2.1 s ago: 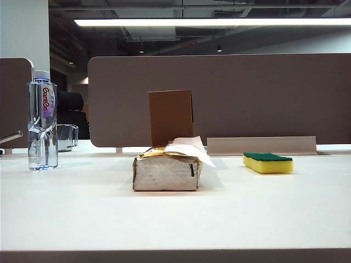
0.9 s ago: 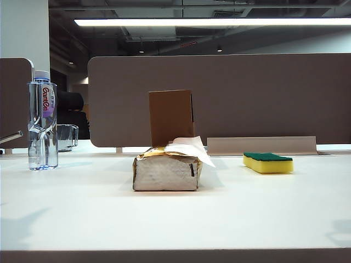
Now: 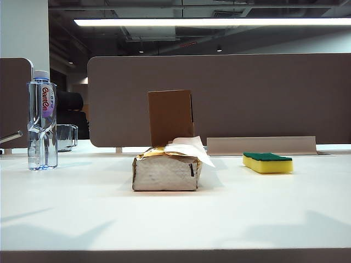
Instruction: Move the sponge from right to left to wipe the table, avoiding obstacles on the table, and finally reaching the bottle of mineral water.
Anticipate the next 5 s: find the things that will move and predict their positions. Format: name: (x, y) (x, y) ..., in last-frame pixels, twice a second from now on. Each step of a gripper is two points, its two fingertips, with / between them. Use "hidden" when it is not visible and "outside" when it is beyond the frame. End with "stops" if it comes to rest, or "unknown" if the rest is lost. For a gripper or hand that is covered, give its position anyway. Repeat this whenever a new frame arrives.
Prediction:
right gripper: outside outside (324, 15)/(350, 47) (300, 56)/(338, 82) (285, 77)/(319, 99) (270, 112)/(303, 131) (264, 134)/(295, 150) (265, 146)/(292, 160) (263, 152)/(291, 164) (262, 157)/(287, 165) (271, 158)/(283, 162)

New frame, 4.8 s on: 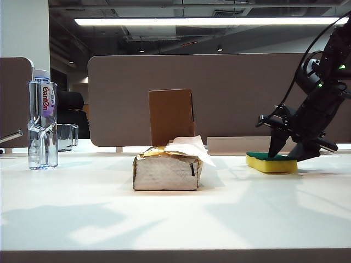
yellow and green sponge: (271, 163) (271, 162) (273, 162) (275, 162) (282, 165) (296, 170) (317, 178) (333, 185) (347, 191) (350, 198) (350, 200)
right gripper: (269, 158)/(284, 163) (275, 158)/(281, 162) (277, 159)/(282, 162) (280, 160)/(284, 163) (286, 163)/(291, 166) (301, 169)/(306, 173) (324, 177)/(328, 180) (341, 183)/(343, 186) outside outside outside

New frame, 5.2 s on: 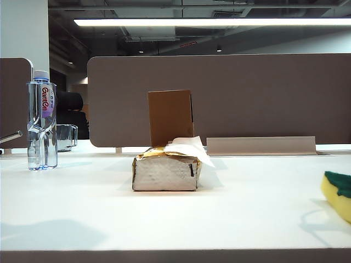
yellow and green sponge: (350, 201) (304, 199) (228, 197) (159, 199) (147, 203) stops
right gripper: outside (312, 194)/(316, 199) (232, 193)/(237, 197) (168, 193)/(176, 200) (156, 194)/(176, 207) (158, 172)/(187, 187) (180, 117)/(208, 131) (228, 74)/(253, 85) (299, 58)/(320, 66) (336, 38)/(350, 48) outside

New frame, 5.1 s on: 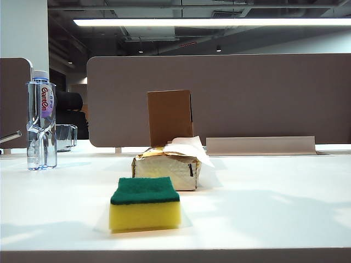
left gripper: outside outside outside outside (41, 58)/(17, 109) (100, 117)/(68, 154) (124, 143)/(91, 178) (148, 169)/(115, 201) (160, 179)/(130, 204) (145, 197)/(135, 205) (145, 200)/(139, 206)

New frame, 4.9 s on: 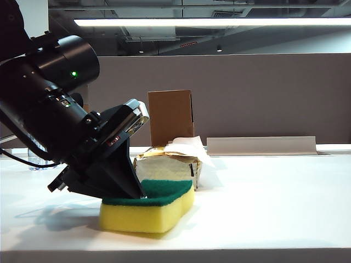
yellow and green sponge: (147, 205) (136, 202) (107, 197) (71, 195) (32, 192) (0, 189) (0, 182) (2, 177) (9, 173) (16, 170) (19, 169)
left gripper: (145, 199)/(139, 205) (131, 198)/(127, 203) (101, 192)/(97, 198) (81, 190)/(77, 196) outside outside outside outside (4, 169)/(3, 173) (12, 166)/(8, 170) (19, 164)/(8, 170)

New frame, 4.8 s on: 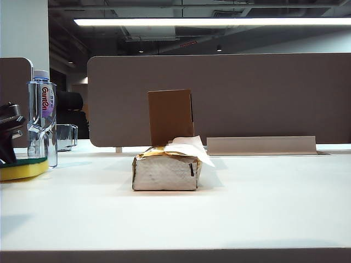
left gripper: (16, 165)/(10, 170) (22, 162)/(5, 169) (19, 105)/(3, 116) (16, 54)/(0, 68) outside outside outside outside outside outside outside

